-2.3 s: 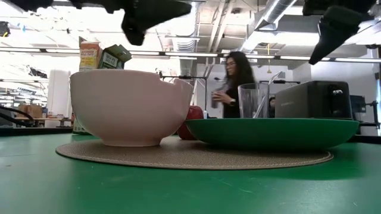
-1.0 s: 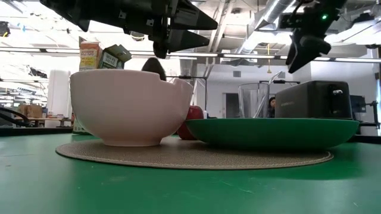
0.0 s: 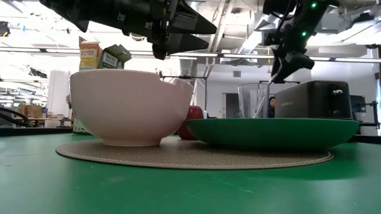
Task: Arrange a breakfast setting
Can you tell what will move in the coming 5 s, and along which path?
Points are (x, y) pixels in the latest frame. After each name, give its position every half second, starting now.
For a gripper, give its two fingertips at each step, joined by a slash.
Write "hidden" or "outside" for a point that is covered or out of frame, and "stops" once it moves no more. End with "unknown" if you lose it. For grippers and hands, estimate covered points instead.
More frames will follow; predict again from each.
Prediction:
metal spoon with teal handle: (263, 101) (262, 101) (262, 101) (258, 88) (250, 58) (237, 42) (223, 51) (214, 58) (212, 54) stops
robot's left gripper: (207, 44)/(214, 31) (207, 44)/(214, 32) (207, 44)/(214, 32) (207, 45)/(214, 32) (207, 45)/(214, 33) (211, 42)/(220, 31) (210, 41)/(221, 32) (209, 35)/(222, 29) (215, 41)/(230, 47) (220, 46)/(231, 52) (223, 50)/(226, 51)
robot's right gripper: (274, 82)/(271, 76) (272, 77)/(271, 75) (271, 76)/(271, 76) (269, 63)/(269, 62) (269, 31)/(269, 30) (261, 15)/(260, 15) (246, 21)/(245, 21) (240, 37)/(240, 37) stops

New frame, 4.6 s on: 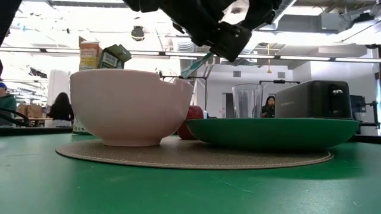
metal spoon with teal handle: (212, 54) (211, 54) (214, 55) (214, 55) (213, 54) (213, 52) (176, 52) (115, 55) (54, 57) (31, 98) (33, 137)
robot's left gripper: (222, 46)/(230, 51) (220, 51)/(223, 53) (213, 47)/(220, 53) (214, 50)/(221, 55) (217, 52)/(218, 53) (219, 53)/(220, 54) (201, 33)/(203, 33) (152, 37)/(153, 36) (81, 61)/(83, 61) (49, 90)/(53, 90) (50, 112)/(54, 112)
robot's right gripper: (241, 34)/(241, 34) (241, 34)/(241, 35) (242, 38)/(242, 38) (242, 37)/(242, 38) (242, 38)/(243, 38) (242, 33)/(243, 37) outside outside outside outside outside

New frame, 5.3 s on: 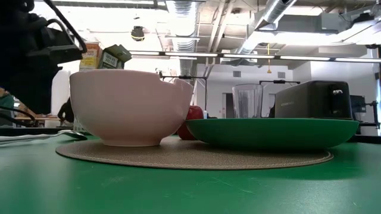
metal spoon with teal handle: (33, 137) (33, 137) (34, 137) (36, 136) (18, 90) hidden hidden hidden hidden (96, 11) (126, 27)
robot's left gripper: (43, 113)/(48, 113) (27, 131)/(41, 131) (13, 144)/(25, 145) (17, 146)/(18, 146) (2, 97)/(3, 98) outside outside outside outside outside (123, 19)/(128, 16)
robot's right gripper: outside outside outside/(254, 7) outside/(254, 7) outside/(252, 5) outside/(216, 2) outside outside outside outside outside

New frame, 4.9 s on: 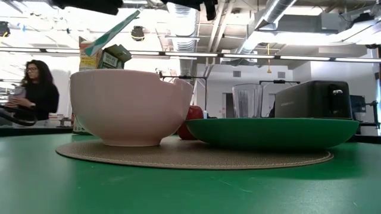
metal spoon with teal handle: (124, 24) (136, 42) (140, 43) (143, 44) (143, 45) (143, 45) (142, 44) (140, 36) (140, 27) stops
robot's left gripper: (118, 12)/(121, 5) (129, 24)/(133, 26) (133, 42)/(139, 47) (141, 45)/(147, 51) (143, 41)/(150, 48) (141, 49)/(146, 53) (142, 49)/(145, 51) (133, 35)/(144, 39) (134, 30)/(142, 34) (137, 36)/(142, 39) (140, 38)/(143, 40)
robot's right gripper: outside (168, 13)/(169, 13) (172, 23)/(173, 23) (172, 22)/(173, 22) (172, 23)/(173, 23) (172, 23)/(173, 23) (172, 21)/(172, 21) (173, 10)/(173, 10) (174, 6)/(175, 6) (176, 11)/(177, 11) (176, 10)/(176, 11)

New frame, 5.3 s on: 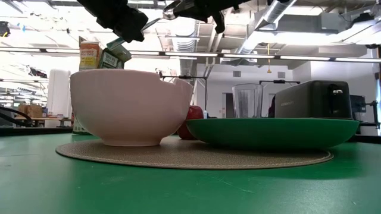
metal spoon with teal handle: (144, 27) (141, 29) (98, 30) (41, 53) (23, 94) (35, 129) (39, 139) stops
robot's left gripper: (141, 38)/(142, 39) (138, 42)/(139, 43) (107, 40)/(109, 39) (47, 57)/(49, 56) (29, 106)/(32, 105) (42, 137)/(45, 135) (44, 144)/(50, 140) (32, 138)/(45, 133) (49, 125)/(57, 120) (41, 140)/(49, 139) (43, 140)/(45, 140)
robot's right gripper: (176, 10)/(176, 11) outside/(184, 2) outside outside/(241, 7) (258, 1)/(247, 9) outside/(245, 7) outside/(245, 7) outside/(245, 7) outside/(244, 7) (252, 0)/(242, 9) (250, 2)/(241, 10)

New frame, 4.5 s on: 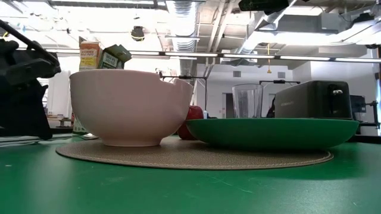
metal spoon with teal handle: (39, 139) (39, 138) (41, 138) (44, 140) (43, 140) (43, 140) (43, 140) (43, 140) (44, 140) (45, 140) (50, 140)
robot's left gripper: (41, 140)/(49, 139) (43, 140)/(45, 140) (45, 135)/(47, 134) (56, 137)/(58, 136) (52, 134)/(55, 134) (46, 137)/(58, 134) (35, 108)/(43, 103) outside outside outside (10, 145)/(10, 145)
robot's right gripper: (252, 0)/(242, 9) (250, 2)/(241, 10) (251, 3)/(241, 11) (250, 10)/(241, 17) (251, 12)/(241, 19) (251, 13)/(242, 19) (251, 12)/(242, 19) (252, 9)/(243, 19) stops

